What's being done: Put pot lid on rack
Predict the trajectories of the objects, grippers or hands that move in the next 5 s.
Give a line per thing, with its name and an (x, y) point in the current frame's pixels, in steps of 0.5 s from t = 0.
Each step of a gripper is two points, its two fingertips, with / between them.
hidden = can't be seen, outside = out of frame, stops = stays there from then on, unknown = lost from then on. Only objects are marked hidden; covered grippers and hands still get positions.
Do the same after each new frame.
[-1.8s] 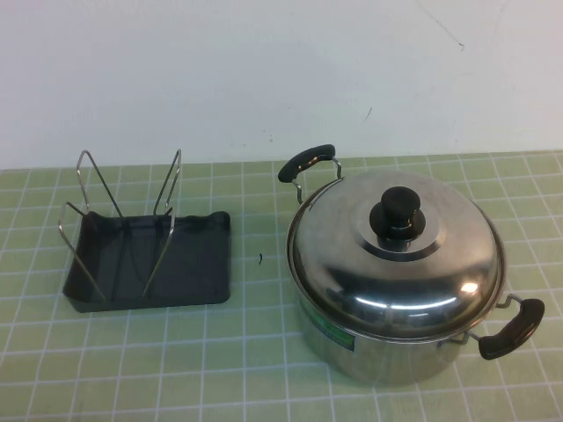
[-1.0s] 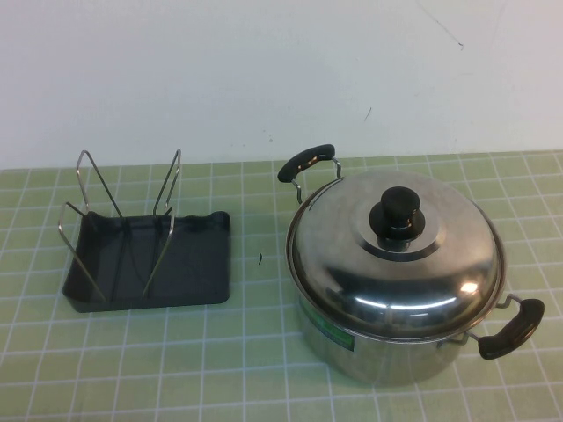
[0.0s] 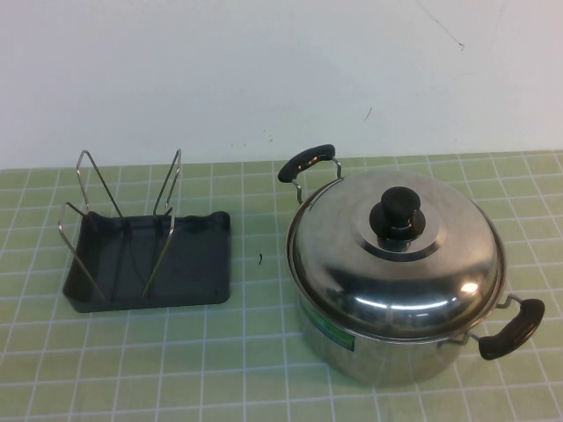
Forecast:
steel pot lid with black knob: (396, 252) (396, 252) (396, 252) (396, 252) (396, 247) (398, 222) (400, 196) (356, 186) (231, 244) (125, 310) (80, 269)
left gripper: outside outside outside outside outside outside outside outside (42, 292)/(19, 271) (44, 284)/(19, 289) (42, 260)/(16, 251)
right gripper: outside outside outside outside (394, 177)/(381, 210) (400, 146)/(382, 181) (407, 115)/(383, 153) (376, 82)/(346, 129) (248, 111)/(219, 178) (130, 189)/(110, 266) (132, 176)/(116, 241)

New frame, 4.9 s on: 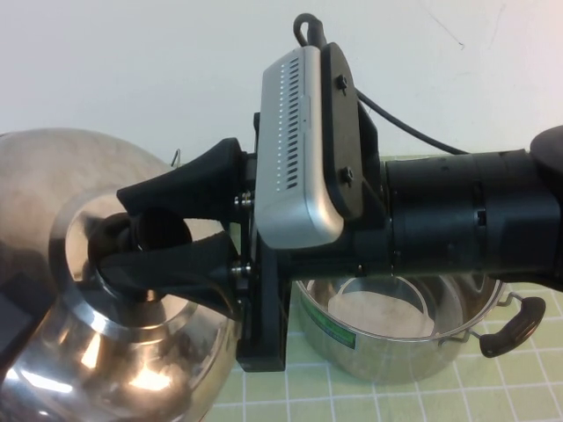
steel pot lid with black knob: (84, 288) (66, 193) (48, 98) (125, 169) (129, 189) (121, 201) (114, 203) (121, 202) stops
left gripper: (40, 287)/(13, 277) (53, 155)/(26, 148) (67, 23)/(40, 19) (155, 112)/(130, 105) (166, 139)/(142, 130) (168, 115)/(124, 105) (122, 28)/(86, 26) outside outside outside outside
right gripper: (119, 195)/(100, 266) (187, 98)/(179, 140) (255, 0)/(258, 13) (390, 68)/(382, 100) (403, 60)/(393, 93) (403, 60)/(392, 93) outside (442, 0)/(436, 11) outside outside outside

